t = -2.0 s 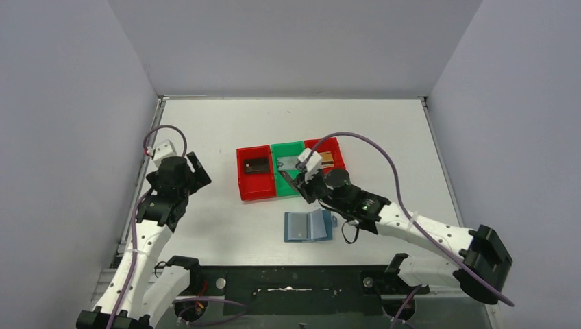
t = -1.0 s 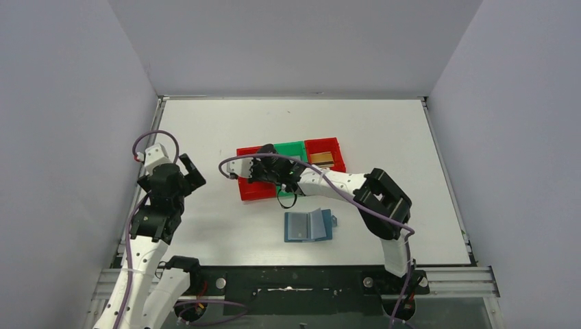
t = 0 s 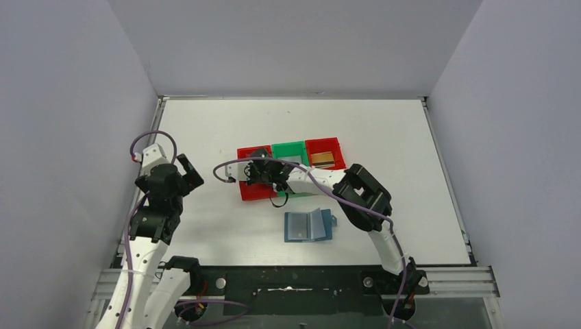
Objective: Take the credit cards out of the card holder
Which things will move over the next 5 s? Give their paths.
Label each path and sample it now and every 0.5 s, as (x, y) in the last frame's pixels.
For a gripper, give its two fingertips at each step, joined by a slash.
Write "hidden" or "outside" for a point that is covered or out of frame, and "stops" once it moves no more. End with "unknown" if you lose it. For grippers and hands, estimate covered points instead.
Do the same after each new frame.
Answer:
left gripper: (181, 154)/(145, 171) (182, 154)/(147, 171) (185, 154)/(149, 171) (187, 154)/(150, 171) (206, 157)/(186, 167) (238, 179)/(229, 187) (250, 188)/(245, 194) (256, 189)/(253, 196) (277, 193)/(275, 204) (302, 197)/(299, 216) (311, 205)/(311, 227)
right gripper: (254, 163)/(254, 171) (256, 162)/(256, 171) (271, 188)/(271, 198) (286, 215)/(287, 226) (287, 222)/(289, 232) (286, 221)/(288, 232) (290, 221)/(291, 232) (299, 221)/(300, 230) (311, 220)/(311, 227) (317, 219)/(318, 225) (321, 217)/(321, 224)

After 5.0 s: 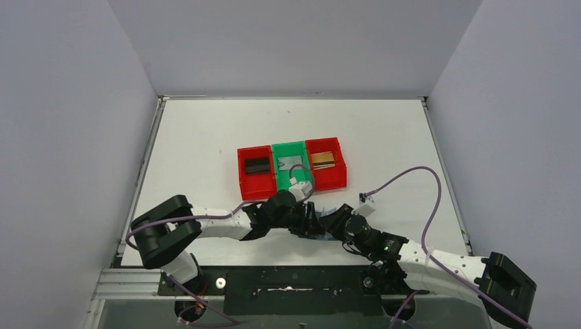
blue card holder: (319, 224) (322, 224) (326, 223) (328, 223) (327, 223) (327, 223) (327, 223) (325, 223) (306, 221) (298, 222) (300, 224)
left gripper: (311, 205)/(310, 227) (321, 210)/(322, 232) (332, 209)/(332, 231) (338, 210)/(336, 233) (334, 208)/(333, 231) (326, 201)/(329, 226) (319, 196)/(325, 221) (283, 189)/(293, 214) (266, 192)/(278, 216) (260, 194)/(274, 217) (254, 193)/(267, 216)
right gripper: (320, 217)/(321, 224) (327, 214)/(329, 222) (339, 213)/(341, 221) (343, 214)/(345, 222) (341, 213)/(342, 221) (339, 213)/(341, 221) (338, 214)/(340, 222) (340, 217)/(340, 224) (319, 224)/(316, 231) (311, 221)/(309, 228) (308, 219)/(307, 227)

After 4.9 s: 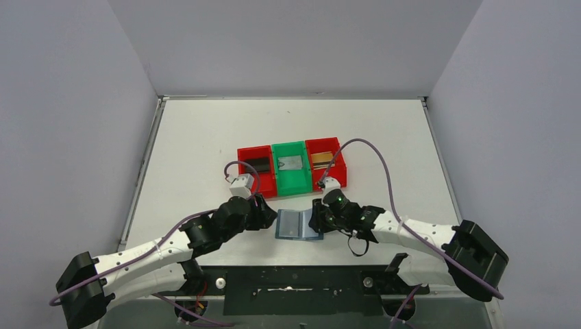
left gripper: (259, 194)/(271, 217) (243, 190)/(255, 211) (228, 186)/(239, 205) (226, 187)/(237, 204) (238, 187)/(250, 206) (260, 187)/(274, 210) (279, 184)/(294, 209) (289, 186)/(301, 212) (293, 189)/(303, 213) (298, 193)/(305, 216) (310, 200)/(315, 221)
right gripper: (312, 219)/(311, 227) (296, 218)/(297, 227) (279, 217)/(282, 227) (274, 217)/(277, 227) (285, 216)/(287, 226) (298, 219)/(299, 226) (301, 220)/(304, 227) (301, 219)/(305, 227) (302, 218)/(307, 228) (316, 214)/(322, 225) (333, 218)/(335, 228)

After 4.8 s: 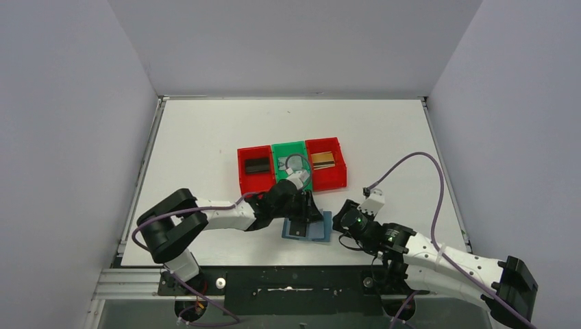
left gripper: (310, 199)/(315, 220) (310, 201)/(315, 222) (311, 202)/(314, 224) (311, 204)/(314, 226) (303, 208)/(305, 227) (292, 213)/(294, 227) stops
right gripper: (334, 218)/(336, 228) (330, 217)/(333, 227) (327, 216)/(330, 226) (323, 214)/(328, 224) (323, 219)/(326, 226) (318, 218)/(321, 225) (307, 219)/(309, 224) (307, 219)/(309, 224) (311, 220)/(312, 224) stops

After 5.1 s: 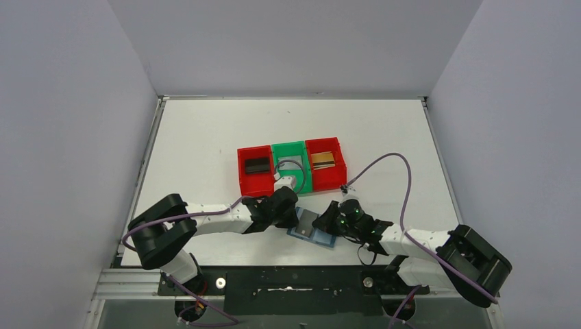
blue card holder: (313, 227) (313, 228) (306, 229) (300, 231) (302, 230) stops
black credit card: (307, 224) (307, 224) (299, 226) (292, 229) (295, 227) (297, 227) (300, 227) stops
right gripper: (313, 222)/(314, 226) (315, 221)/(315, 225) (307, 222)/(308, 226) (300, 223)/(301, 227) (303, 222)/(304, 226) (304, 222)/(305, 226) (306, 222)/(306, 226) (306, 222)/(307, 226) stops

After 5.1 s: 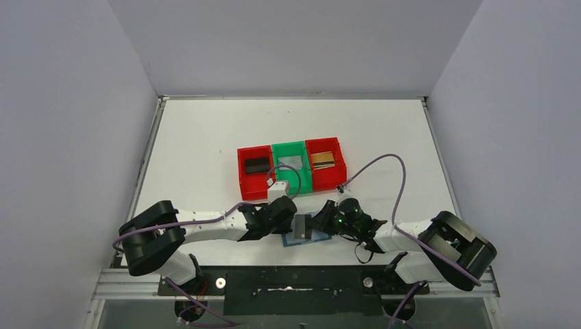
black credit card: (304, 227) (311, 224) (316, 222) (318, 218) (316, 207) (312, 199) (283, 172) (252, 166) hidden hidden hidden
left gripper: (290, 222)/(288, 233) (290, 222)/(288, 233) (290, 223)/(286, 233) (288, 223)/(283, 234) (276, 208)/(275, 221) (235, 160)/(226, 172) (197, 153)/(166, 166) (189, 156)/(154, 170) (183, 156)/(150, 173) (174, 158)/(143, 178) (176, 157)/(144, 177)
right gripper: (310, 221)/(311, 225) (318, 219)/(319, 223) (322, 217)/(323, 221) (323, 214)/(324, 217) (321, 205)/(322, 208) (318, 197)/(319, 201) (289, 171)/(288, 175) (257, 164)/(256, 168) stops

